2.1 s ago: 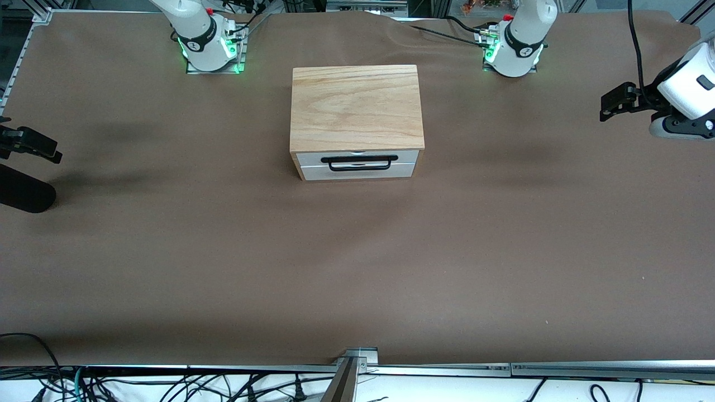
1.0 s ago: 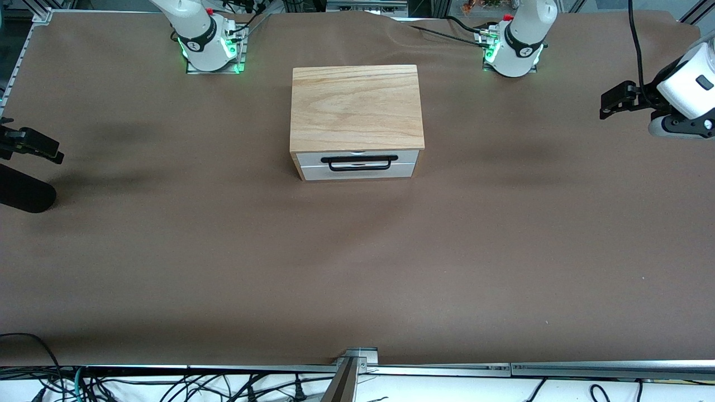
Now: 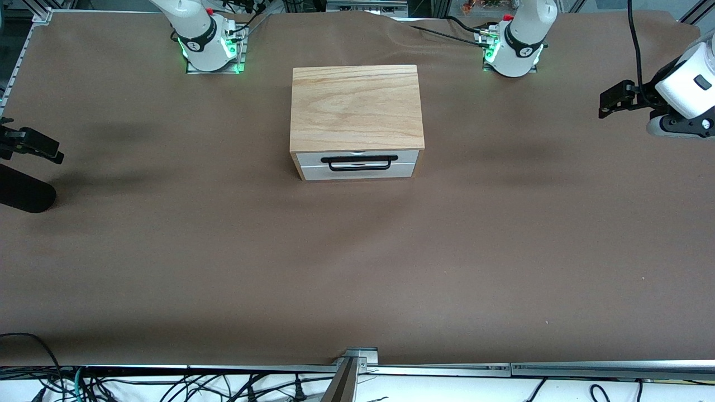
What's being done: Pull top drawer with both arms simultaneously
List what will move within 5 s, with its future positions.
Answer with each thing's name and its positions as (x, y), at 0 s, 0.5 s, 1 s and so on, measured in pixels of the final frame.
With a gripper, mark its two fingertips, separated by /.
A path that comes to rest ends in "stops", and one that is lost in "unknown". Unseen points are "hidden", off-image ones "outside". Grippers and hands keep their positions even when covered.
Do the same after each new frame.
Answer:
robot's left gripper: (603, 112)/(651, 116) (603, 112)/(651, 115) (603, 112)/(650, 115) (600, 113)/(647, 117) (578, 139)/(620, 143) (549, 163)/(585, 166) (510, 170)/(537, 172) (448, 167)/(463, 176) (410, 164)/(414, 174) (391, 160)/(393, 170) (384, 159)/(386, 168)
robot's right gripper: (13, 155)/(59, 159) (13, 155)/(59, 159) (13, 155)/(59, 159) (36, 163)/(80, 165) (127, 178)/(155, 176) (188, 193)/(201, 189) (242, 197)/(243, 190) (280, 195)/(277, 186) (307, 196)/(304, 186) (322, 191)/(320, 179) (334, 187)/(332, 176)

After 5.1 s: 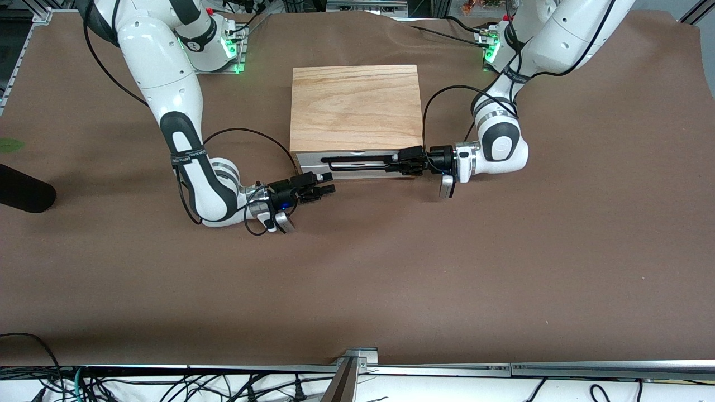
robot's right gripper: (335, 187)/(333, 176) (334, 181)/(332, 171) (336, 179)/(333, 168) (340, 176)/(337, 166) (339, 170)/(336, 160) (335, 167)/(333, 158) (336, 167)/(334, 161) (336, 168)/(335, 162) stops

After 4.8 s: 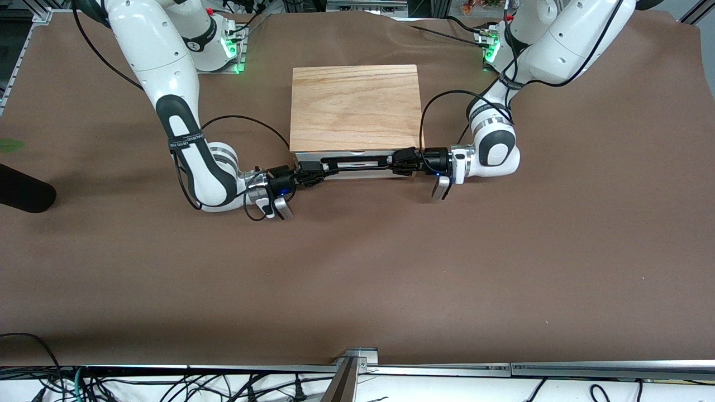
white-fronted wooden drawer with black handle: (357, 125) (357, 125) (358, 128) (358, 135) (358, 142) (359, 149) (359, 151) stops
robot's left gripper: (377, 162)/(376, 165) (377, 162)/(377, 165) (377, 164)/(377, 166) (378, 172)/(378, 174) (378, 179)/(378, 181) (379, 188)/(379, 190) (379, 193)/(380, 194) (380, 193)/(380, 194) (380, 193)/(380, 194) (380, 192)/(380, 194) (392, 189)/(392, 195)
robot's right gripper: (338, 169)/(338, 165) (338, 168)/(338, 166) (339, 170)/(339, 168) (339, 178)/(339, 176) (340, 187)/(339, 184) (340, 196)/(340, 194) (341, 200)/(341, 198) stops

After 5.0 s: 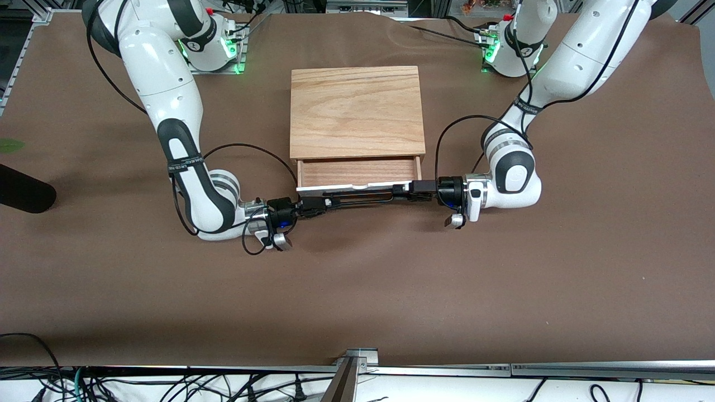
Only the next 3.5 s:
robot's left gripper: (391, 189)/(391, 195) (408, 186)/(409, 194) (452, 173)/(463, 184) (510, 150)/(532, 162) (563, 129)/(594, 142) (602, 106)/(646, 116) (629, 100)/(682, 105) (616, 108)/(666, 113)
robot's right gripper: (341, 203)/(341, 201) (332, 221)/(332, 218) (305, 238)/(307, 231) (237, 249)/(251, 244) (202, 253)/(225, 252) (171, 256)/(202, 255) (77, 242)/(120, 241) (10, 175)/(53, 178)

